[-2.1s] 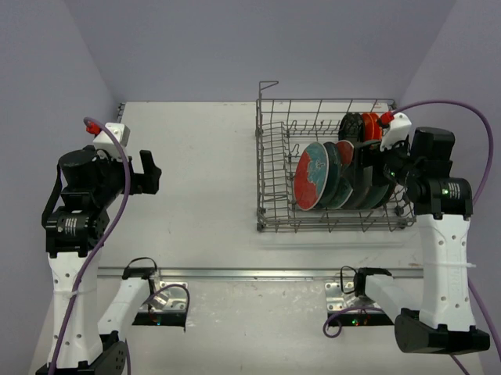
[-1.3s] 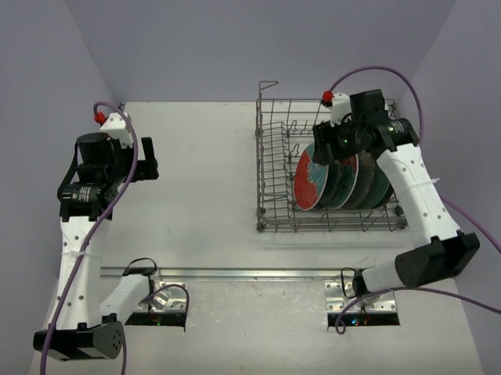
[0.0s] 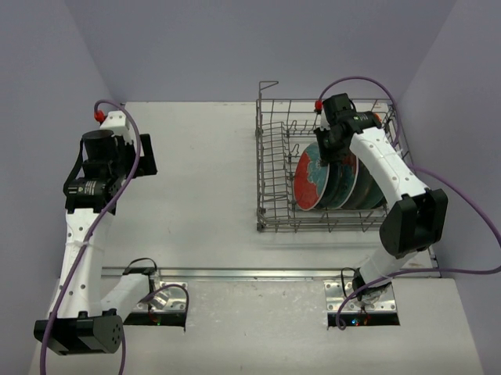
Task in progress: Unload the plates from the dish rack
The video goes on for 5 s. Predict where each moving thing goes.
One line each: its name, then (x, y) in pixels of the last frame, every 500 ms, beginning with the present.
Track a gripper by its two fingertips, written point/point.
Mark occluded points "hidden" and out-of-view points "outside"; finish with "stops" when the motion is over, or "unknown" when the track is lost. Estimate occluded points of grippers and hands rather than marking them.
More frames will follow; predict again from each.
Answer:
red plate with teal flower: (311, 176) (318, 170) (307, 146) (284, 138) (251, 146) (234, 146) (199, 136) (177, 124) (199, 127) (200, 135) (199, 135)
robot's left gripper: (119, 162)/(152, 161) (118, 161)/(151, 159) (127, 151)/(158, 153) (176, 121)/(193, 134) (213, 134)/(220, 147) (219, 148)/(219, 149) (178, 133)/(178, 133) (163, 130)/(164, 129) (187, 130)/(188, 129) (188, 137)/(190, 135) (180, 136)/(190, 132)
robot's right gripper: (322, 164)/(324, 164) (328, 155)/(330, 155) (330, 118)/(332, 118) (299, 116)/(300, 115) (264, 129)/(265, 128) (254, 127)/(257, 124) (282, 105)/(301, 99) (302, 118)/(326, 112) (307, 110)/(332, 105) (307, 120)/(331, 117) (316, 125)/(342, 123)

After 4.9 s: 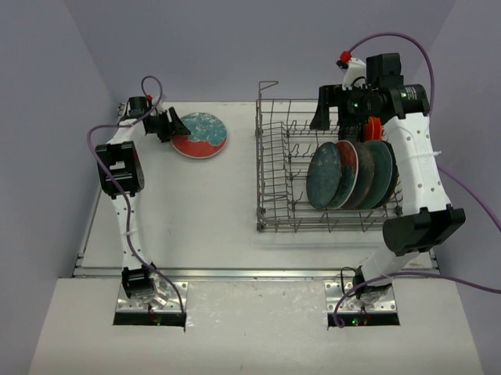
dark teal plate with white blossoms: (323, 176) (323, 176) (323, 176) (324, 175) (325, 171) (329, 139) (308, 121) (265, 117) (233, 104) (179, 88) (189, 123)
robot's left gripper: (182, 137)/(190, 134) (166, 136)/(183, 136) (160, 90)/(188, 96) (160, 98)/(189, 105) (157, 97)/(186, 103) (166, 98)/(194, 104) (225, 98)/(236, 109) (248, 115)/(249, 120) (225, 109)/(225, 109) (170, 95)/(171, 94) (180, 127)/(181, 126)
robot's right gripper: (313, 126)/(338, 123) (329, 138)/(357, 136) (333, 153)/(347, 151) (333, 169)/(346, 168) (334, 172)/(335, 172) (345, 131)/(347, 131) (307, 123)/(308, 122) (276, 115)/(277, 114) (278, 104)/(292, 97) (328, 89)/(348, 96) (331, 104)/(353, 109)

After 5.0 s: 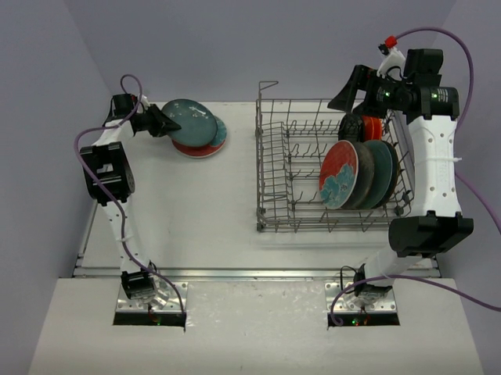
dark teal plate with white blossoms: (189, 123) (194, 130) (196, 134) (200, 134) stops
red plate with teal flower: (338, 175) (338, 175) (338, 175) (338, 175) (338, 175) (338, 175) (338, 175) (338, 175) (339, 173) (340, 149) (312, 123)
robot's left gripper: (181, 127)/(181, 127) (187, 134)/(187, 133) (178, 139)/(193, 129) (173, 141)/(195, 139) (165, 135)/(189, 135) (165, 79)/(195, 86) (170, 100)/(199, 110) (170, 98)/(199, 108) (169, 98)/(198, 108) (175, 99)/(204, 109) (234, 103)/(244, 116)
robot's right gripper: (331, 105)/(353, 110) (333, 109)/(356, 115) (333, 113)/(356, 119) (336, 117)/(361, 121) (338, 125)/(361, 125) (338, 156)/(352, 153) (340, 152)/(354, 150) (350, 159)/(363, 158) (352, 165)/(353, 165) (362, 132)/(364, 132) (322, 113)/(324, 113)

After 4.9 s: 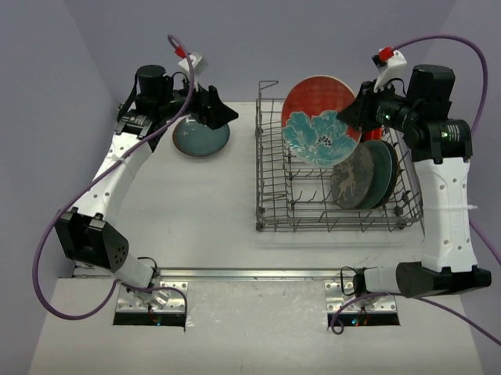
red plate with teal flower: (322, 122) (285, 125) (259, 124) (214, 104) (199, 116) (201, 123) (196, 129) stops
robot's left gripper: (222, 101)/(237, 115) (252, 119)/(254, 125) (248, 129)/(248, 129) (175, 95)/(175, 94) (185, 121)/(186, 121) (187, 127)/(187, 126) (182, 133)/(186, 128) (168, 131)/(185, 126) (165, 131)/(188, 133) (164, 86)/(192, 95) (167, 103)/(195, 113)
robot's right gripper: (340, 113)/(342, 112) (293, 119)/(294, 118) (285, 112)/(295, 107) (325, 94)/(344, 97) (338, 106)/(359, 112) (338, 113)/(359, 119) (338, 113)/(359, 120) (343, 116)/(366, 122) (353, 123)/(380, 126) (371, 148)/(385, 147) (361, 168)/(371, 169)

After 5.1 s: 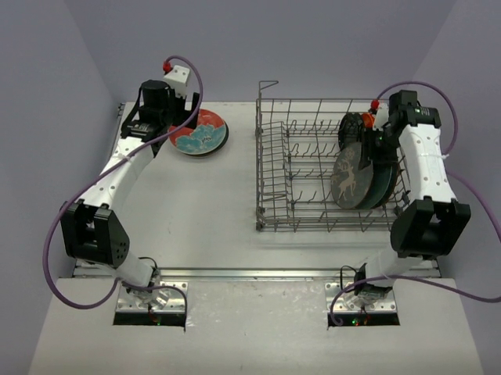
grey reindeer plate: (352, 176) (356, 167) (352, 132) (291, 127) (273, 124) (248, 114) (201, 101) (194, 116) (192, 125) (195, 130) (196, 131)
robot's left gripper: (167, 103)/(195, 113) (162, 101)/(191, 111) (173, 97)/(201, 108) (234, 107)/(245, 124) (251, 122)/(253, 130) (246, 126)/(247, 126) (175, 111)/(176, 111) (179, 128)/(180, 127) (182, 132)/(183, 132) (180, 139)/(191, 128) (170, 138)/(193, 136)
robot's right gripper: (361, 168)/(371, 169) (364, 171)/(365, 171) (380, 133)/(382, 132) (318, 125)/(319, 124) (295, 124)/(296, 123) (287, 119)/(299, 111) (335, 95)/(352, 102) (343, 105)/(360, 115) (344, 115)/(362, 124) (343, 116)/(362, 125) (343, 119)/(363, 128)

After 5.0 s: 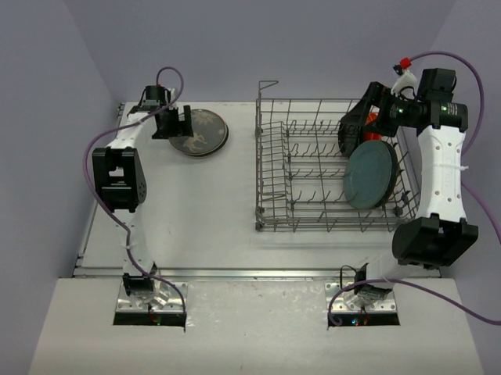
plain teal-green plate: (368, 174) (368, 174) (368, 174) (368, 174) (367, 174) (357, 145) (338, 125) (307, 117) (250, 104) (188, 89) (186, 109)
robot's left gripper: (171, 137)/(193, 136) (159, 110)/(186, 115) (180, 98)/(209, 111) (182, 100)/(210, 112) (182, 102)/(210, 115) (188, 101)/(215, 114) (239, 105)/(253, 123) (270, 119)/(270, 130) (269, 124)/(269, 124) (180, 92)/(180, 91) (178, 121)/(179, 120)
robot's right gripper: (344, 120)/(363, 128) (367, 134)/(385, 135) (380, 153)/(394, 153) (377, 161)/(388, 161) (381, 165)/(382, 165) (389, 148)/(389, 148) (360, 121)/(360, 121) (333, 111)/(333, 111) (314, 113)/(321, 107) (332, 106)/(351, 105) (332, 116)/(351, 117)

